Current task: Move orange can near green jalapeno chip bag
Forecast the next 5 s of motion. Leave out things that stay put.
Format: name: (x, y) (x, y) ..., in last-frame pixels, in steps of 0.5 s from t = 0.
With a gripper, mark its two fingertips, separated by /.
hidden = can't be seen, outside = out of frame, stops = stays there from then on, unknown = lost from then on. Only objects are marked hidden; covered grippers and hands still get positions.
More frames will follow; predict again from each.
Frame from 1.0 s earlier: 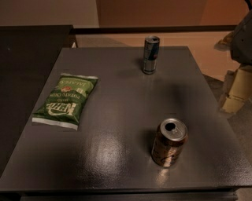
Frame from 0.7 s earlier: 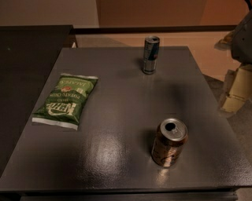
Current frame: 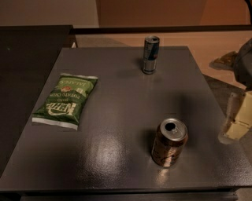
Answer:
orange can: (169, 143) (169, 143) (169, 143) (169, 143) (169, 143) (162, 133) (154, 123) (139, 110) (124, 102) (114, 100) (105, 99)
robot gripper: (224, 141)/(210, 65) (207, 164)/(194, 85) (193, 169)/(181, 98) (180, 165)/(171, 109) (167, 161)/(160, 121) (158, 148)/(154, 111) (150, 134)/(148, 102) (133, 119)/(135, 89) (118, 110)/(122, 81) (108, 107)/(112, 80) (98, 105)/(103, 79)

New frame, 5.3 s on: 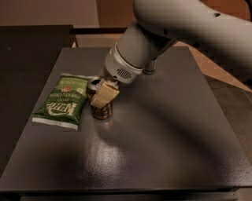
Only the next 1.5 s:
robot gripper: (92, 104)/(97, 79) (92, 104)/(97, 79) (93, 113)/(99, 72) (94, 121)/(100, 66)

